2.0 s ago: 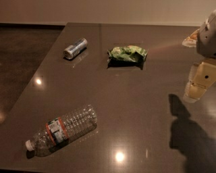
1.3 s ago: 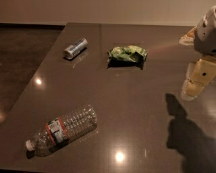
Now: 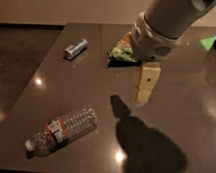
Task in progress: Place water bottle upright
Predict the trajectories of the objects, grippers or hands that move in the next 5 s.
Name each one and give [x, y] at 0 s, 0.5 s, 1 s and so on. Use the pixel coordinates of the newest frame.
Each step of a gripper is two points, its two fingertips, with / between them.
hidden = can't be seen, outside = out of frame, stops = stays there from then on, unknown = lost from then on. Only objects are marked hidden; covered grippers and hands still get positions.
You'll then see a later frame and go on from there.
clear plastic water bottle: [62, 131] [62, 131] [62, 131] [62, 131] [62, 131] [62, 131] [62, 131] [62, 131] [62, 131] [63, 130] [69, 120]
robot gripper: [139, 105]/[116, 48] [128, 113]/[100, 57] [119, 122]/[88, 67] [111, 131]/[78, 78] [104, 139]/[68, 89] [98, 146]/[64, 96] [93, 153]/[61, 103] [85, 158]/[55, 109] [78, 157]/[54, 110] [71, 144]/[60, 119] [75, 130]/[67, 110]

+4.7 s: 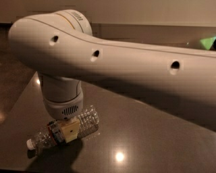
clear plastic water bottle: [64, 130] [71, 115] [82, 99] [95, 86] [106, 78] [109, 72] [112, 67] [113, 63] [108, 62] [99, 64] [93, 67]
robot gripper: [70, 141]/[62, 121] [77, 125]/[69, 105] [87, 110]/[80, 90] [97, 96]/[91, 78] [104, 87]/[102, 70] [106, 82]/[107, 64] [107, 76]/[112, 59] [107, 72]/[114, 55] [103, 72]/[109, 56] [92, 75]/[98, 59] [87, 79]/[92, 63]

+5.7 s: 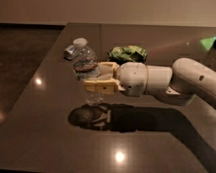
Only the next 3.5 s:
clear plastic water bottle: [88, 72] [86, 75] [87, 78] [87, 79] [89, 80] [90, 81] [89, 82] [73, 116]
robot gripper: [81, 84]/[87, 68] [80, 87]/[86, 71] [80, 90]/[86, 73] [81, 90]/[87, 74] [83, 91]/[88, 75] [84, 92]/[89, 75] [82, 97]/[91, 68] [87, 108]/[99, 65]

